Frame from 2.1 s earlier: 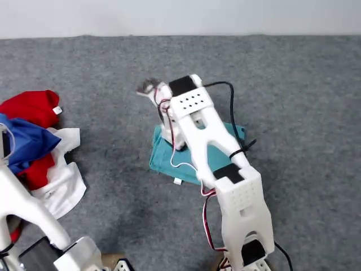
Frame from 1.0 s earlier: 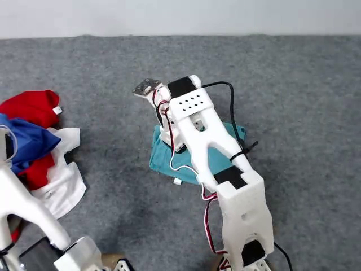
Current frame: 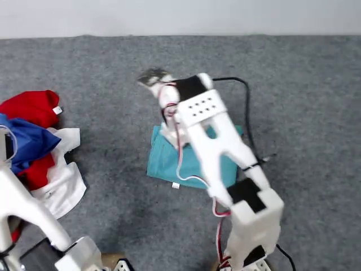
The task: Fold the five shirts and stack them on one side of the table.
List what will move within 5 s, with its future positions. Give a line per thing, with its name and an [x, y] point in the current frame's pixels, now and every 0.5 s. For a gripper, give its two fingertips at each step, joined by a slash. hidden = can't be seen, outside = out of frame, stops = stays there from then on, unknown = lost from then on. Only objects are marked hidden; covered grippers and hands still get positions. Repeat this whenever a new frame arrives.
teal shirt: [194, 151] [194, 151] [194, 151] [194, 151] [198, 154] [211, 149] [230, 138] stops
left gripper: [7, 158]/[3, 154] [24, 167]/[15, 166] [29, 175]/[20, 174] [29, 176]/[20, 175] [30, 177]/[21, 176] stops
right gripper: [177, 143]/[180, 141] [207, 154]/[213, 152] [214, 166]/[230, 166] [214, 168]/[226, 168] [226, 171]/[233, 171] [243, 157]/[247, 156] [261, 132]/[263, 128] [252, 126]/[259, 125] [242, 121]/[256, 123] [238, 120]/[253, 124] [242, 126]/[252, 128]

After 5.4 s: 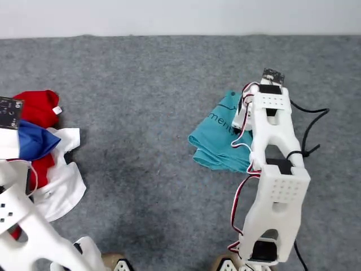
teal shirt: [232, 135] [280, 146] [328, 157] [337, 159] [337, 159] [339, 159] [342, 160] stops
right gripper: [245, 131]/[250, 132] [292, 142]/[297, 144] [339, 153]/[344, 155] [333, 156]/[338, 158] [301, 161]/[306, 164] [302, 166]/[307, 168] [312, 168]/[317, 171] [334, 169]/[339, 172] [331, 170]/[336, 173] [327, 170]/[331, 172] [317, 166]/[322, 168]

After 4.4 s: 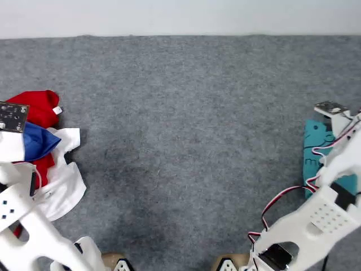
blue shirt: [23, 143] [23, 143] [23, 143] [21, 141] [19, 139] [17, 137] [48, 115] [79, 93] [168, 129] [172, 150] [172, 148]
left gripper: [36, 181]/[26, 179] [37, 182]/[27, 180] [38, 183]/[28, 181] [29, 170]/[20, 169] [19, 158]/[13, 157] [10, 145]/[6, 145] [52, 111]/[48, 110] [95, 76]/[90, 76] [161, 106]/[154, 103] [139, 108]/[130, 106] [120, 116]/[111, 114]
right gripper: [329, 171]/[333, 173] [319, 167]/[323, 169] [309, 162]/[314, 164] [295, 170]/[300, 171] [281, 178]/[286, 179] [267, 186]/[272, 186] [267, 186]/[272, 186] [267, 186]/[272, 186] [262, 186]/[268, 186] [250, 185]/[257, 185] [239, 153]/[248, 150]

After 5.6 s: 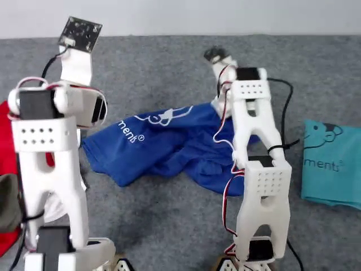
blue shirt: [172, 146] [172, 145] [172, 145] [172, 145] [173, 144] [181, 143] [188, 143] [192, 144] [187, 143] [183, 141] [182, 140]
left gripper: [97, 125]/[88, 124] [94, 134]/[85, 132] [94, 135]/[85, 134] [94, 135]/[85, 134] [95, 137]/[86, 135] [103, 151]/[92, 147] [140, 176]/[121, 165] [152, 181]/[141, 173] [131, 146]/[125, 142] [127, 122]/[109, 117] [152, 143]/[131, 133]
right gripper: [225, 115]/[238, 110] [229, 126]/[240, 122] [234, 163]/[245, 161] [234, 188]/[247, 185] [236, 189]/[244, 187] [254, 168]/[259, 167] [268, 152]/[272, 150] stops

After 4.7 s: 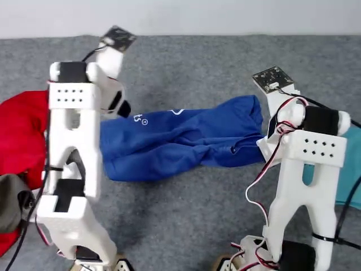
blue shirt: [182, 140] [182, 140] [182, 141] [182, 137] [182, 136] [182, 142] [182, 142] [185, 140] [188, 138] [191, 137] [192, 134]
left gripper: [127, 114]/[104, 108] [168, 163]/[148, 150] [167, 177]/[158, 170] [151, 163]/[145, 158] [137, 157]/[131, 149] [134, 173]/[120, 153] [138, 169]/[131, 162] [136, 144]/[130, 140] [145, 154]/[139, 147] [162, 187]/[155, 172] [148, 164]/[142, 154]
right gripper: [267, 153]/[271, 151] [267, 153]/[271, 151] [267, 153]/[271, 151] [273, 138]/[277, 136] [279, 124]/[284, 122] [286, 114]/[290, 112] stops

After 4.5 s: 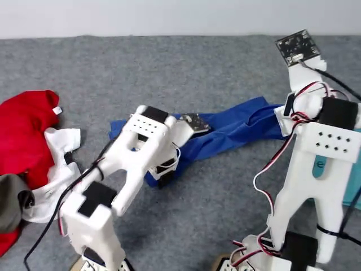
blue shirt: [191, 137] [192, 134] [194, 132] [199, 123] [201, 117] [196, 119] [196, 129] [212, 163] [212, 173] stops
left gripper: [162, 187]/[155, 172] [148, 164]/[142, 154] [133, 140]/[129, 135] [119, 120]/[116, 116] [96, 102]/[92, 99] [58, 85]/[51, 86] [45, 82]/[38, 85] [121, 141]/[118, 136] [135, 197]/[132, 192] [147, 208]/[143, 201] [159, 219]/[153, 210]
right gripper: [283, 115]/[288, 113] [284, 114]/[289, 112] [285, 113]/[290, 111] [291, 102]/[296, 100] [307, 93]/[312, 92] [332, 98]/[338, 98] [346, 103]/[352, 103] [315, 110]/[320, 107] [296, 121]/[301, 119] [303, 121]/[308, 119] [310, 121]/[315, 119]

